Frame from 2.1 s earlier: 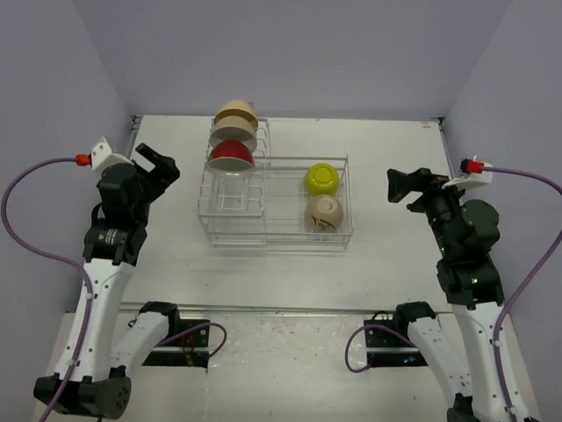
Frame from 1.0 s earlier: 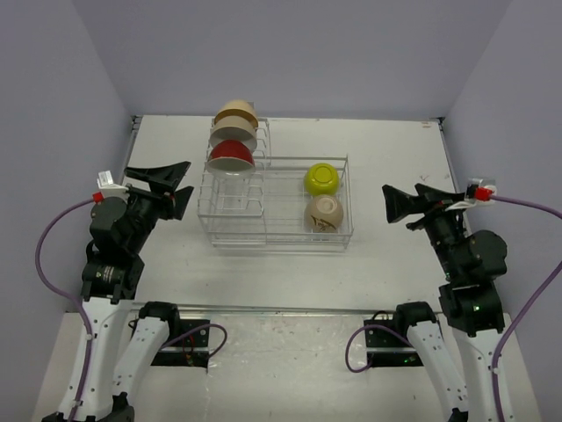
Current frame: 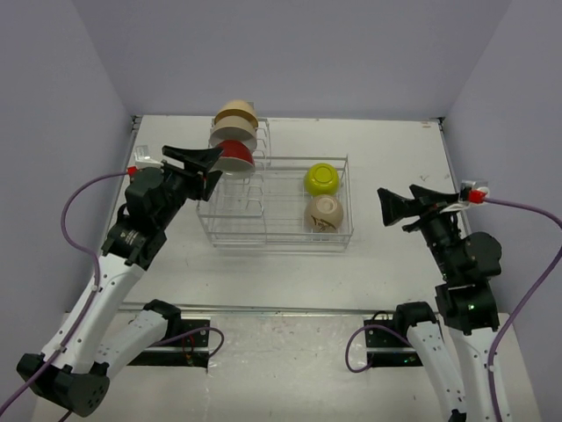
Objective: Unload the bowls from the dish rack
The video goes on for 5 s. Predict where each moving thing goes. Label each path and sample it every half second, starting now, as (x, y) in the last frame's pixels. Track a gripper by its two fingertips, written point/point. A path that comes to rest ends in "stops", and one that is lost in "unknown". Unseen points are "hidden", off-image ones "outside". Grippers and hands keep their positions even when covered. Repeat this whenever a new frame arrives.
robot's left gripper: (219, 169)/(220, 149) (160, 160)/(174, 138) (171, 187)/(191, 172) (209, 190)/(209, 171) (206, 178)/(202, 159) (236, 167)/(237, 147) (227, 164)/(228, 144) (234, 171)/(237, 152) (233, 168)/(235, 151) (232, 169)/(234, 153) (227, 166)/(227, 150)
robot's right gripper: (381, 187)/(411, 184) (330, 177)/(357, 164) (286, 175)/(317, 157) (323, 176)/(358, 166) (333, 173)/(369, 165) (339, 164)/(377, 156) (354, 164)/(392, 157) (354, 167)/(391, 160) (355, 171)/(392, 163) stops

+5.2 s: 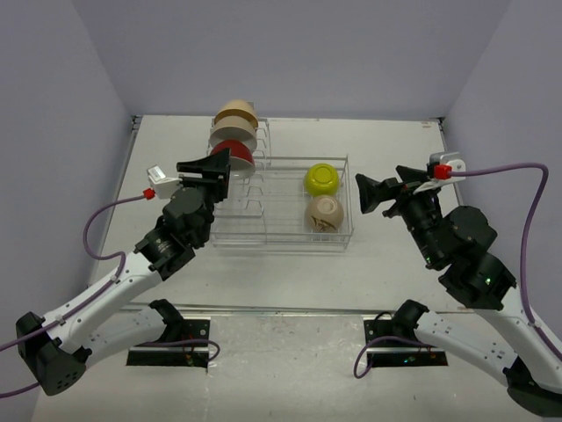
red bowl: (231, 159) (231, 159) (231, 159) (231, 158) (230, 158) (227, 159) (228, 155) (197, 138) (125, 145) (132, 206) (130, 223)
robot's left gripper: (227, 164)/(226, 148) (228, 159)/(229, 149) (228, 154)/(228, 149) (229, 151)/(229, 150) (229, 152)/(229, 152) (225, 159)/(225, 159) (231, 156)/(231, 156) (226, 142)/(227, 142) (111, 123)/(112, 123) (138, 185)/(138, 185) (138, 210)/(139, 210)
robot's right gripper: (358, 173)/(396, 165) (363, 170)/(401, 164) (363, 171)/(402, 164) (362, 172)/(402, 165) (361, 174)/(400, 167) (359, 177)/(398, 169) (354, 178)/(393, 169) (354, 178)/(392, 169) (356, 179)/(394, 170) (357, 190)/(395, 179) (355, 192)/(392, 180)

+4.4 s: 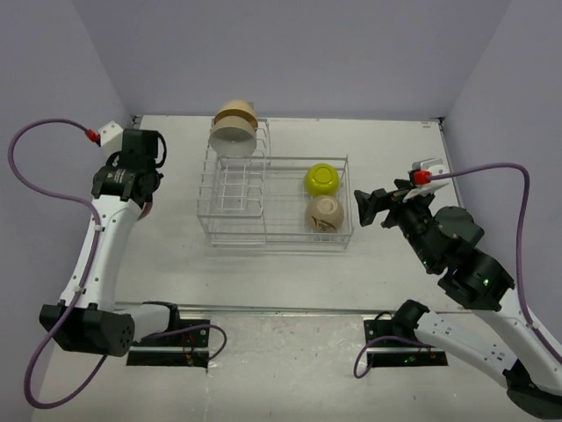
red bowl: (132, 203) (130, 220) (129, 236) (127, 241) stops
robot's left gripper: (141, 181)/(141, 181) (137, 206)/(137, 206) (137, 223)/(138, 223) (135, 227)/(140, 224) (118, 183)/(131, 167) (185, 158)/(185, 145) (213, 146)/(210, 133) (226, 138)/(224, 124) (230, 127)/(229, 112) (231, 125)/(232, 112) (232, 124)/(232, 120)
robot's right gripper: (356, 189)/(393, 179) (355, 192)/(392, 180) (353, 192)/(390, 180) (353, 192)/(389, 180) (349, 192)/(385, 179) (344, 192)/(380, 179) (344, 191)/(380, 179) (348, 191)/(385, 178) (350, 190)/(387, 177) (355, 191)/(392, 178) (356, 191)/(393, 178)

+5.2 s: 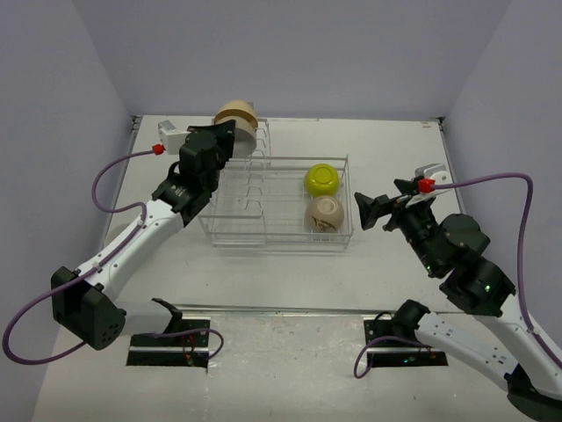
plain beige bowl: (233, 136) (234, 136) (234, 136) (230, 135) (230, 134) (223, 128) hidden (124, 237) (125, 238) (125, 240) (125, 242)
robot's left gripper: (232, 123)/(232, 121) (235, 123)/(235, 123) (234, 127)/(234, 127) (231, 129)/(231, 129) (228, 124)/(228, 124) (236, 121)/(236, 121) (161, 102)/(161, 101) (132, 203)/(132, 203) (135, 217)/(135, 217) (135, 219)/(135, 219) (132, 224)/(133, 224)
robot's right gripper: (356, 191)/(393, 179) (356, 191)/(393, 179) (355, 191)/(391, 178) (352, 192)/(388, 179) (349, 192)/(386, 179) (340, 191)/(375, 177) (337, 192)/(373, 178) (339, 196)/(374, 182) (344, 199)/(378, 183) stops

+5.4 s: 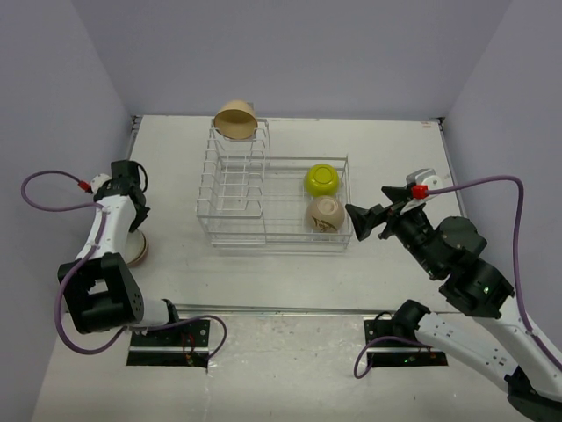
robot's left gripper: (132, 227)/(132, 227) (130, 228)/(132, 225) (121, 194)/(130, 181) (177, 144)/(178, 132) (217, 136)/(218, 121) (229, 114)/(231, 99) (236, 109)/(239, 94) (238, 106)/(240, 99) (240, 107)/(241, 106) (240, 110)/(241, 109) (237, 116)/(237, 116)

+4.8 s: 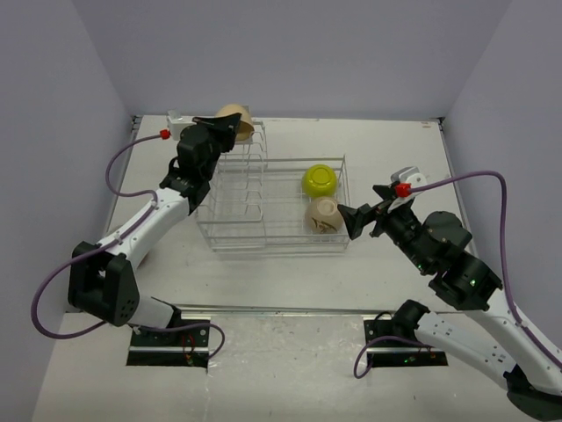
tan-yellow bowl: (234, 122) (232, 121) (233, 113) hidden hidden (120, 229) (122, 240) stops
robot's left gripper: (238, 115)/(238, 114) (237, 114)/(237, 114) (239, 106)/(239, 105) (192, 77)/(193, 77) (131, 188)/(131, 188) (129, 219)/(129, 219) (129, 226)/(129, 225) (127, 227)/(130, 224) (124, 210)/(130, 202) (167, 131)/(176, 122) (175, 116)/(184, 108)
robot's right gripper: (339, 204)/(372, 185) (337, 204)/(370, 185) (337, 204)/(370, 185) (335, 205)/(368, 186) (333, 207)/(364, 187) (334, 208)/(365, 188) (333, 208)/(364, 188) (334, 208)/(365, 188) (333, 208)/(364, 188) (313, 175)/(346, 166) (298, 177)/(329, 173)

